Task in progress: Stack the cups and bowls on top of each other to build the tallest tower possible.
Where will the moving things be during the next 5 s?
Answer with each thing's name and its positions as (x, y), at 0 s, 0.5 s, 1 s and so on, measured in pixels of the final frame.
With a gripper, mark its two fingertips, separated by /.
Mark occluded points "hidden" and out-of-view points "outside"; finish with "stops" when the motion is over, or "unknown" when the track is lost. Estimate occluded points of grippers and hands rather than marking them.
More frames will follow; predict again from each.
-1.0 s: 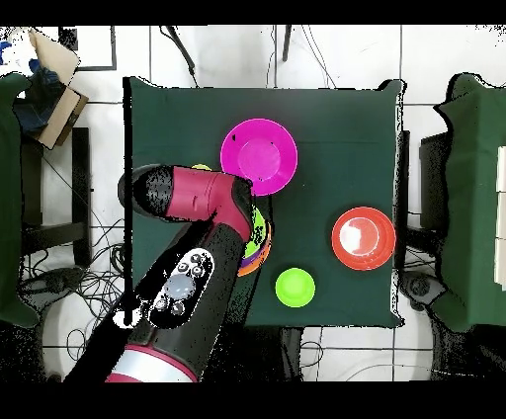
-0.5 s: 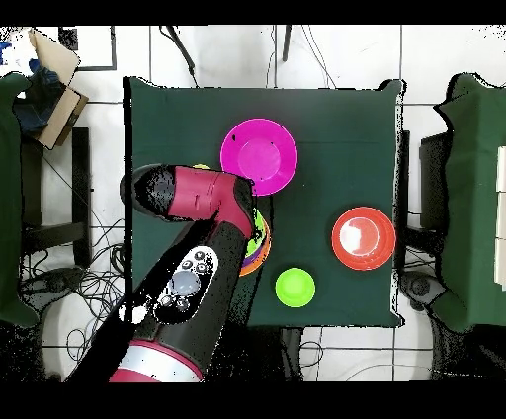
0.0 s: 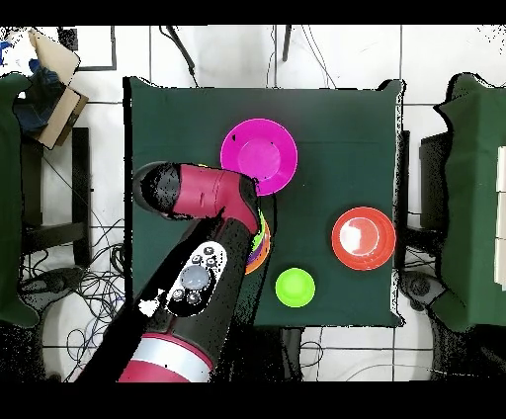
large green bowl: (234, 224) (235, 222) (236, 216) (242, 202) (239, 198) (239, 198) (240, 200) (247, 205) (247, 209) (244, 212) (236, 221)
gripper: (222, 199)/(222, 199) (223, 198)/(223, 198) (221, 195)/(224, 200) (216, 191)/(225, 205) (213, 191)/(222, 204) (213, 191)/(222, 204) (215, 191)/(223, 204) (227, 193)/(227, 193) (227, 192)/(227, 192) (225, 195)/(225, 195) (218, 197)/(218, 197)

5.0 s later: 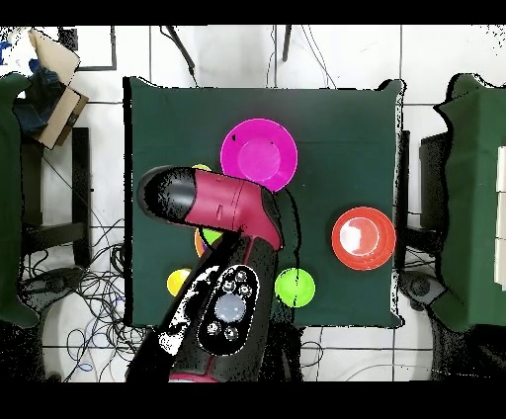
large green bowl: (236, 221) (233, 223) (234, 225) (236, 231) (235, 235) stops
gripper: (218, 197)/(218, 197) (215, 196)/(215, 196) (216, 198)/(216, 198) (220, 204)/(220, 204) (218, 211)/(218, 211) (220, 209)/(220, 209) (217, 205)/(222, 213) (213, 199)/(222, 213) (211, 200)/(220, 214) (205, 208)/(215, 222) (204, 214)/(215, 229)

